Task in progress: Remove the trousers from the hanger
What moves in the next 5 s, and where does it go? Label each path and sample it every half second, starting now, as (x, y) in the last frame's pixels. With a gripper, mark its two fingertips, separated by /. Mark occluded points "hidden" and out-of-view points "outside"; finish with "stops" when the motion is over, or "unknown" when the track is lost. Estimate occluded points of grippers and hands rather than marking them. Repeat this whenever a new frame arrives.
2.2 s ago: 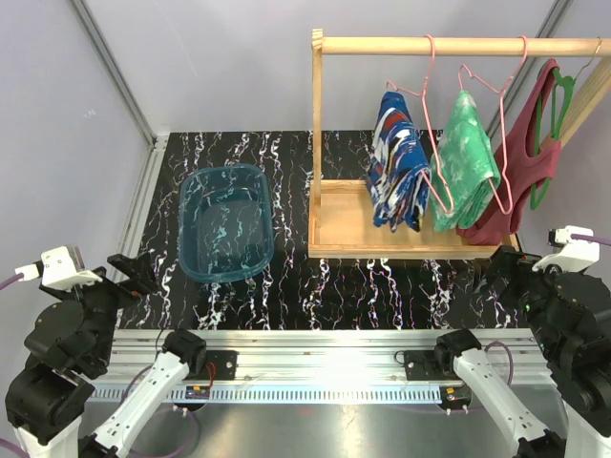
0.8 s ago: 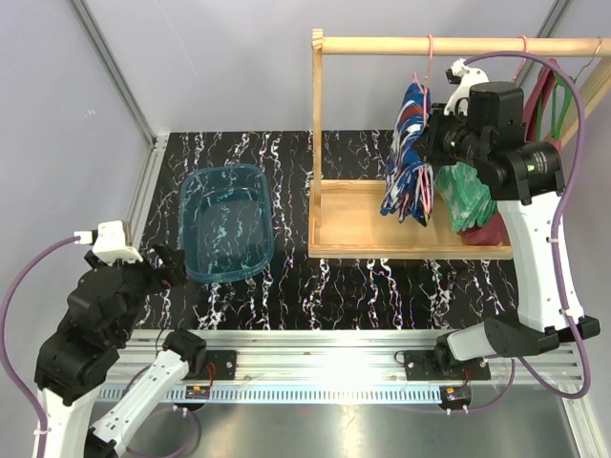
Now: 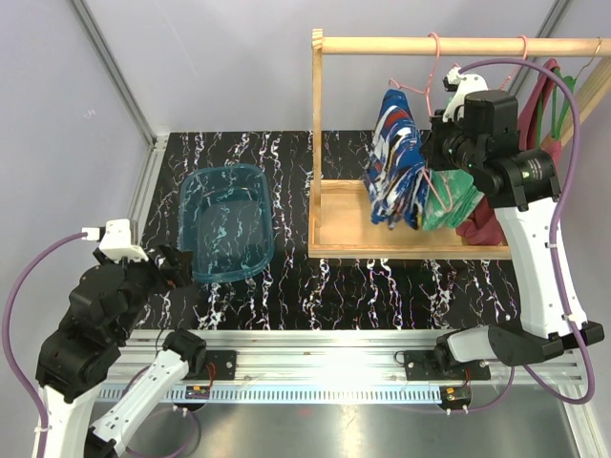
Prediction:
blue patterned trousers: (396, 164) (413, 154) (419, 176) (425, 201) (423, 199) (429, 191) (429, 191) (425, 190) (421, 192) (397, 193) (394, 187)
green tie-dye trousers: (456, 169) (469, 168) (472, 166) (474, 164) (467, 161) (471, 161) (473, 161) (469, 160) (473, 161) (458, 162) (460, 160)
pink wire hanger: (425, 124) (441, 109) (453, 137) (462, 166) (461, 169) (468, 172) (472, 177) (469, 178) (460, 179) (442, 171) (445, 172)
robot's left gripper: (151, 254)/(191, 251) (178, 235)/(214, 236) (207, 202)/(241, 207) (310, 211)/(346, 237) (383, 220)/(418, 250) (419, 205)/(452, 231) (417, 202)/(451, 227) (428, 196)/(457, 218) (438, 205)/(439, 205) (411, 212)/(411, 212) (408, 203)/(417, 210)
robot's right gripper: (425, 150)/(425, 150) (436, 131)/(436, 131) (443, 130)/(443, 130) (451, 188)/(451, 188) (451, 186)/(451, 186) (458, 192)/(458, 192) (460, 197)/(460, 197) (455, 199)/(455, 199) (451, 201)/(451, 201) (442, 195)/(442, 195) (441, 195)/(441, 195)

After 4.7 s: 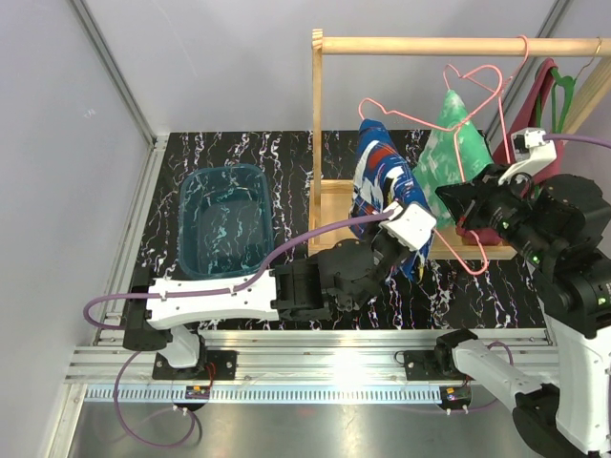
blue patterned trousers: (389, 193) (396, 185) (395, 200) (356, 205) (323, 209) (318, 217) (319, 220) (307, 215) (301, 217) (303, 218) (286, 217)
green tie-dye trousers: (453, 162) (463, 159) (455, 159) (468, 161) (457, 160) (464, 159) (470, 158) (458, 162) (466, 161) (457, 162) (461, 161)
pink wire hanger: (436, 167) (449, 174) (433, 192) (413, 224) (399, 228) (388, 230) (377, 231) (376, 228) (376, 223) (380, 219) (381, 220)
robot's left gripper: (407, 207)/(410, 209) (417, 200)/(424, 206) (407, 198)/(408, 199) (346, 179)/(347, 179) (298, 188)/(299, 188) (295, 189)/(296, 189) (316, 196)/(317, 196) (299, 199)/(300, 199) (279, 195)/(280, 196) (284, 198)/(284, 198) (257, 205)/(258, 205)
robot's right gripper: (442, 189)/(442, 189) (442, 198)/(442, 198) (427, 213)/(427, 213) (411, 243)/(411, 243) (398, 248)/(398, 248) (395, 241)/(395, 241) (384, 259)/(384, 259) (375, 250)/(375, 250) (379, 241)/(380, 241) (382, 238)/(382, 238) (394, 230)/(394, 230)

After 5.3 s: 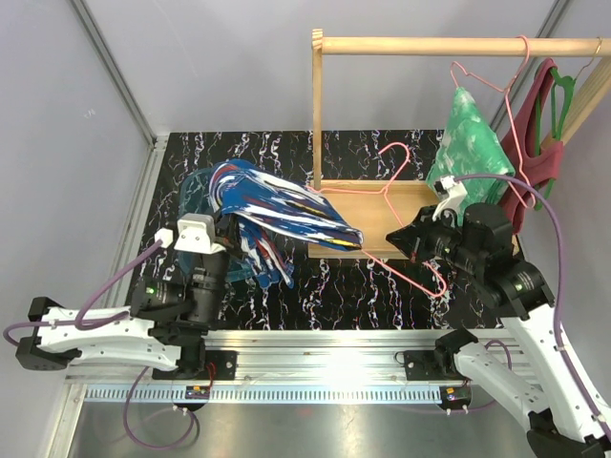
blue patterned trousers: (270, 216) (251, 216) (211, 204) (198, 208) (207, 217) (217, 219) (218, 221) (219, 223) stops
green tie-dye trousers: (469, 158) (461, 162) (464, 159) (462, 161) (460, 165) (466, 164) (458, 166) (466, 163) (460, 165) stops
pink wire hanger: (380, 222) (368, 228) (387, 220) (401, 212) (407, 213) (409, 216) (411, 217) (414, 218) (427, 208) (430, 176) (416, 133)
robot's left gripper: (234, 201)/(234, 201) (226, 185)/(226, 185) (188, 166)/(189, 166) (173, 184)/(174, 184) (210, 190)/(210, 191) (237, 193)/(237, 193) (235, 196)/(263, 193) (199, 192)/(226, 178) (216, 222)/(240, 207) (207, 200)/(233, 182) (177, 218)/(210, 205)
robot's right gripper: (389, 236)/(389, 236) (376, 244)/(376, 244) (397, 238)/(397, 238) (416, 225)/(416, 225) (424, 233)/(424, 233) (423, 235)/(423, 235) (422, 234)/(422, 234) (426, 234)/(426, 234) (444, 227)/(444, 227) (433, 198)/(433, 198) (431, 146)/(431, 146)

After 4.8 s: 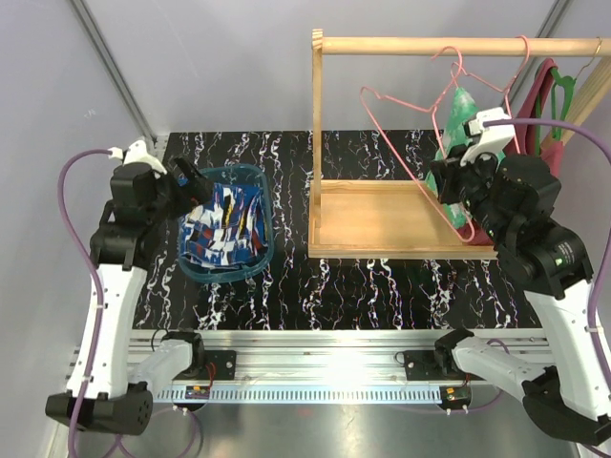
green tie-dye trousers: (461, 162) (453, 170) (463, 165) (459, 167) (457, 166) (461, 163) (462, 162) (452, 167) (453, 174) (449, 188) (459, 258)
pink wire hanger: (424, 143) (401, 113) (400, 119) (398, 115) (394, 114) (396, 114) (396, 116) (395, 116) (400, 117) stops
pink wire hanger: (497, 120) (493, 122) (495, 121) (495, 121) (495, 121) (493, 120) (487, 120) (482, 121) (484, 120) (487, 140) (499, 220)
robot's left gripper: (180, 199)/(211, 183) (170, 244)/(205, 234) (164, 245)/(199, 235) (162, 247)/(197, 235) (164, 246)/(200, 234) (167, 245)/(202, 234) (167, 245)/(203, 234) (168, 245)/(203, 234) (168, 245)/(203, 235) (176, 235)/(212, 228) (247, 208)/(286, 222)
robot's right gripper: (434, 163)/(434, 163) (411, 130)/(411, 130) (404, 142)/(421, 138) (433, 153)/(479, 153) (491, 139)/(540, 148) (475, 137)/(490, 139) (466, 152)/(468, 153) (473, 155)/(473, 155) (478, 143)/(478, 143) (481, 153)/(481, 153) (485, 241)/(485, 241)

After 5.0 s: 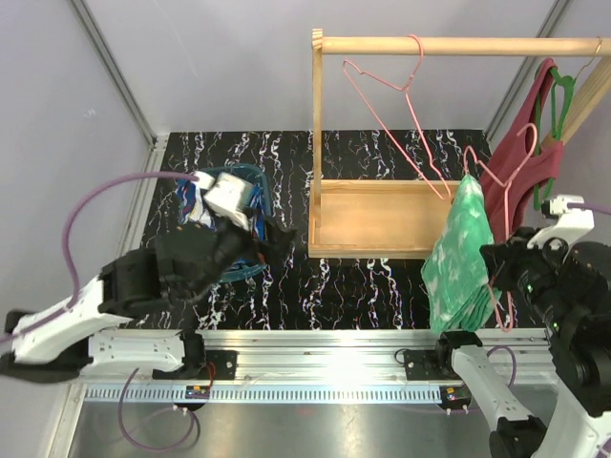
green tie-dye trousers: (460, 262) (449, 263) (450, 246) (451, 243) (441, 245) (419, 253) (373, 223) (280, 200) (198, 202) (193, 222) (210, 223)
pink wire hanger: (401, 116) (405, 115) (402, 116) (404, 116) (398, 116) (395, 116) (421, 92) (418, 76) (435, 89) (412, 120) (416, 119)
pink wire hanger: (499, 225) (491, 240) (496, 234) (496, 235) (488, 234) (457, 227) (446, 230) (460, 225) (496, 220) (519, 213) (525, 210)
robot's left gripper: (257, 210)/(296, 226) (394, 259)/(431, 298) (442, 261)/(479, 295) (441, 252)/(477, 282) (455, 264)/(459, 267) (420, 254)/(423, 256) (358, 216)/(362, 218) (263, 171)/(267, 171) (194, 179)/(197, 179) (200, 203)/(203, 204) (234, 191)/(236, 192)
robot's right gripper: (485, 246)/(485, 246) (479, 259)/(479, 259) (484, 257)/(484, 257) (481, 259)/(481, 259) (478, 259)/(478, 259) (457, 256)/(457, 256) (442, 257)/(442, 257) (461, 252)/(461, 252) (488, 248)/(488, 248) (504, 246)/(504, 246) (509, 244)/(509, 244)

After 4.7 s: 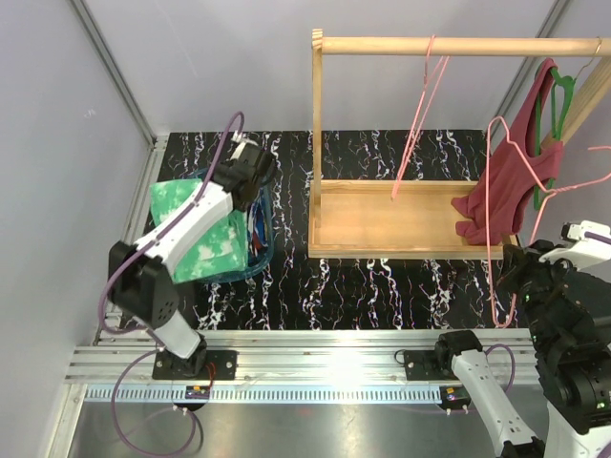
green tie-dye trousers: (200, 229) (218, 218) (219, 217) stops
pink wire hanger: (420, 114) (412, 122) (414, 102) (420, 117) (420, 117) (408, 119) (402, 117) (421, 116) (415, 118) (408, 117) (407, 116)
pink wire hanger: (527, 210) (523, 210) (518, 209) (512, 205) (510, 186) (501, 152) (474, 119) (459, 116) (462, 118) (459, 119) (456, 119)
robot's left gripper: (218, 197)/(220, 198) (245, 192)/(248, 193) (241, 195)/(258, 194) (203, 181)/(234, 167) (207, 236)/(226, 223) (195, 229)/(223, 210) (141, 232)/(179, 215) (131, 250)/(172, 235) (130, 252)/(171, 238) (132, 258)/(174, 249) (133, 270)/(175, 261)
robot's right gripper: (509, 245)/(509, 245) (508, 244)/(508, 244) (503, 243)/(503, 243) (496, 240)/(496, 240) (506, 221)/(506, 221) (494, 183)/(494, 183) (468, 137)/(468, 137) (461, 146)/(461, 146) (453, 151)/(476, 149) (465, 201)/(511, 202) (462, 257)/(505, 258)

